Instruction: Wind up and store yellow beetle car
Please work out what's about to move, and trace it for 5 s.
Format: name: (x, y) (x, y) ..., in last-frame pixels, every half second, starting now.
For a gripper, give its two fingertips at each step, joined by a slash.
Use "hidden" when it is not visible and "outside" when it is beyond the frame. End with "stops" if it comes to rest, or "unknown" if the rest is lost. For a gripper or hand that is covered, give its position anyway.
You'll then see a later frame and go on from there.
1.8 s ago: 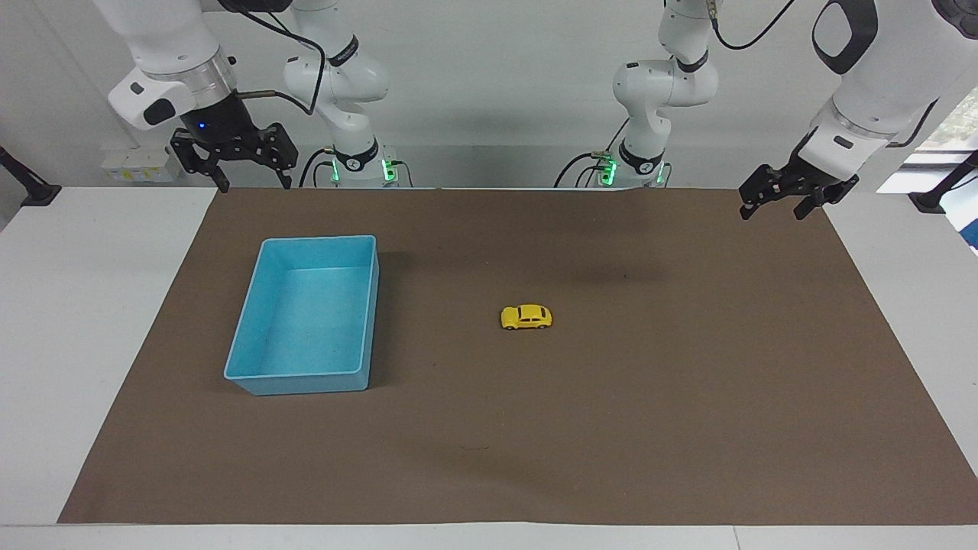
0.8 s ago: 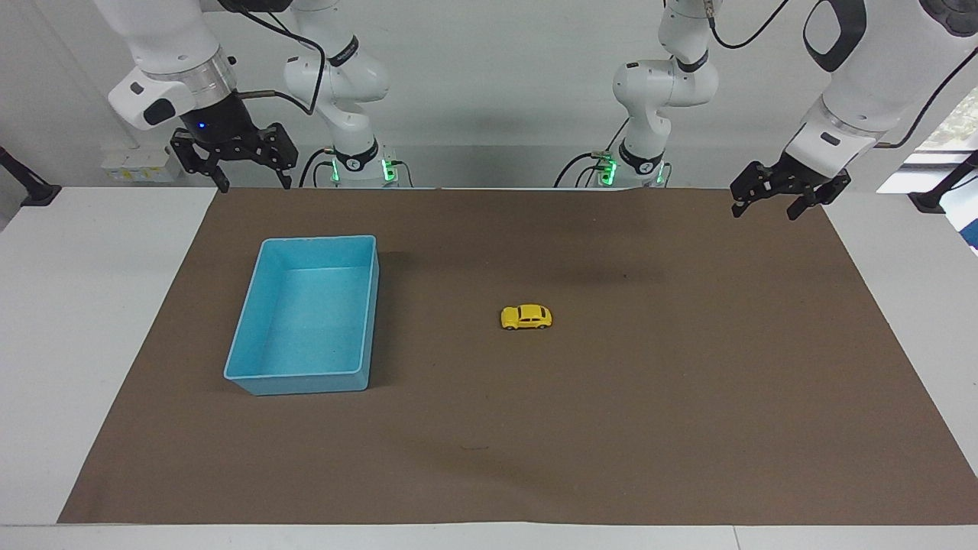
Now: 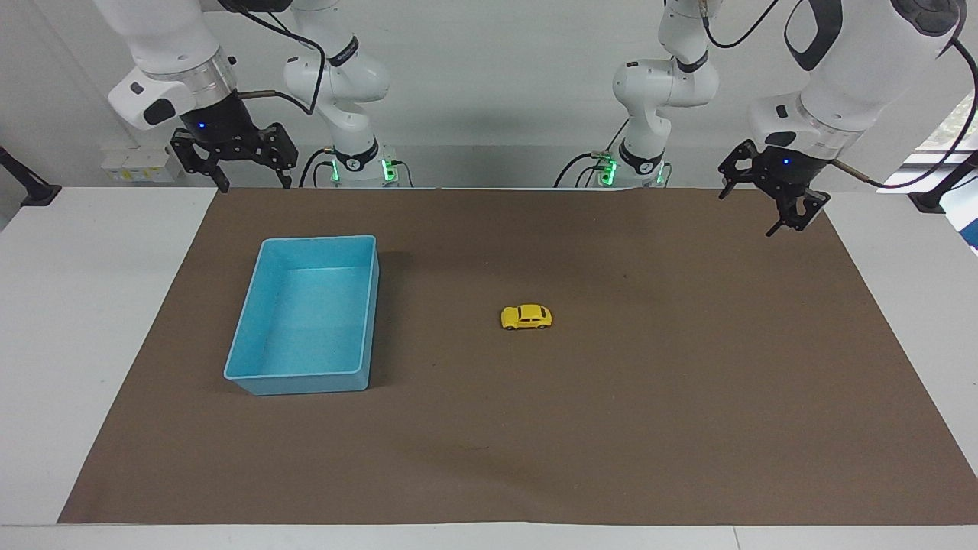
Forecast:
yellow beetle toy car: (526, 316) (526, 316) (526, 316) (526, 316) (526, 316) (526, 316) (526, 316) (529, 315) (532, 313) (566, 315) (585, 315)
robot's left gripper: (727, 197)/(771, 230) (716, 215)/(744, 255) (626, 234)/(642, 273) (563, 256)/(577, 292) (534, 280)/(545, 314) (523, 296)/(533, 328) (518, 296)/(528, 328) (521, 306)/(526, 321) (530, 306)/(534, 322) (564, 308)/(568, 324) (583, 308)/(587, 324)

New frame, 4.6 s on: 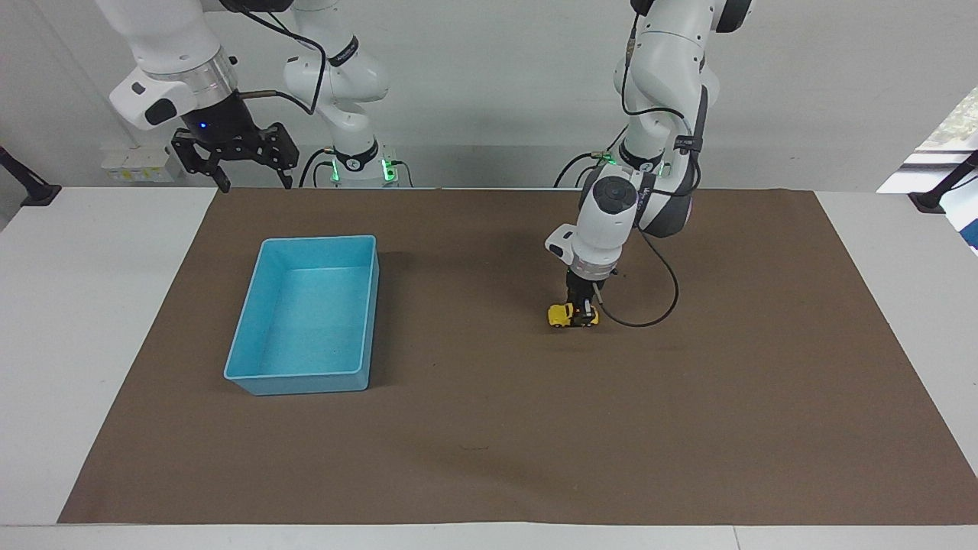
yellow beetle toy car: (573, 315) (589, 315) (601, 316) (609, 316) (561, 314) (430, 312) (400, 312) stops
robot's left gripper: (571, 308)/(575, 324) (587, 308)/(591, 324) (599, 309)/(603, 325) (612, 310)/(616, 326) (614, 290)/(623, 325) (626, 284)/(651, 317) (677, 280)/(726, 299) (719, 250)/(771, 255) (754, 210)/(809, 212) stops
robot's right gripper: (228, 188)/(286, 185) (228, 188)/(287, 185) (228, 188)/(286, 185) (222, 187)/(280, 185) (221, 187)/(279, 185) (220, 188)/(277, 186) (217, 189)/(275, 187) (223, 193)/(282, 185) (249, 199)/(302, 175) (290, 218)/(327, 183) (304, 220)/(333, 183)

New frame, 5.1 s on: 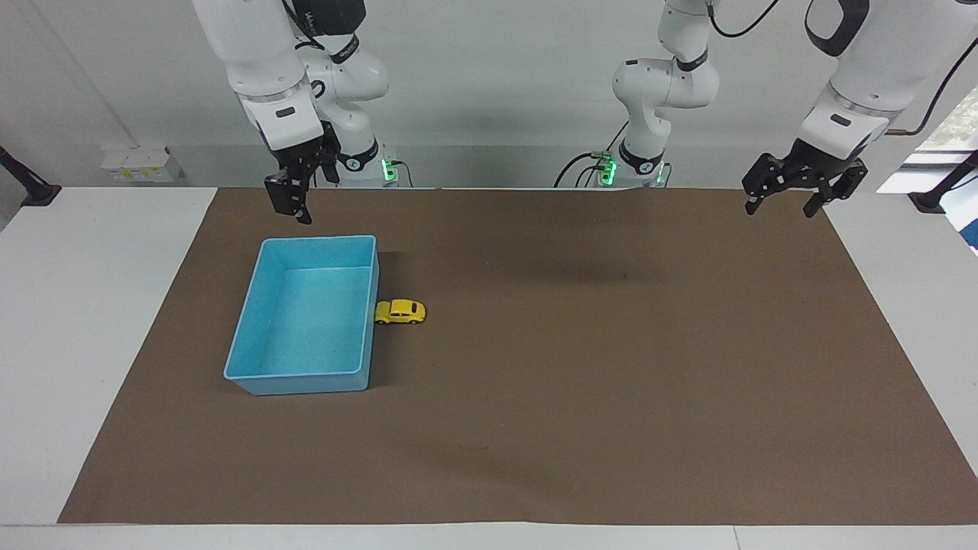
yellow beetle toy car: (400, 312) (400, 312) (400, 312) (400, 312) (400, 312) (400, 312) (400, 312) (402, 313) (404, 314) (402, 307) (380, 297)
robot's right gripper: (306, 220)/(332, 183) (344, 247)/(358, 208) (384, 284)/(390, 245) (390, 298)/(395, 261) (393, 310)/(397, 274) (397, 324)/(401, 289) (399, 324)/(401, 294) (401, 319)/(402, 303) (405, 322)/(406, 306) (406, 314)/(407, 296) (376, 302)/(379, 284)

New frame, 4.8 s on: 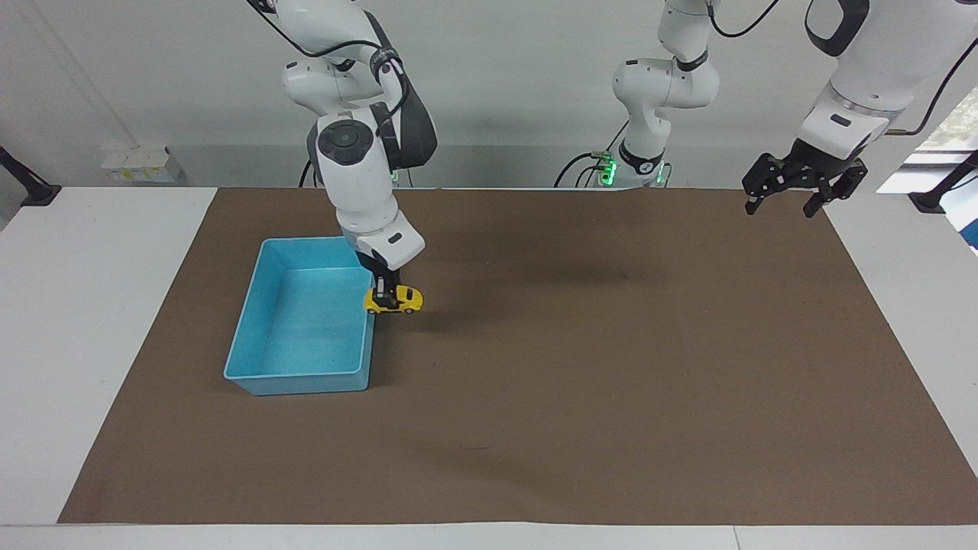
yellow beetle toy car: (394, 299) (352, 293) (320, 291) (317, 297) (319, 302) (318, 306) stops
robot's right gripper: (395, 307)/(396, 289) (342, 300)/(345, 281) (312, 297)/(315, 279) (318, 304)/(321, 288) (319, 307)/(321, 290) (315, 309)/(318, 291) (302, 311)/(312, 275) (285, 294)/(308, 257) (257, 246)/(304, 221) (252, 212)/(309, 203) (242, 197)/(301, 194)

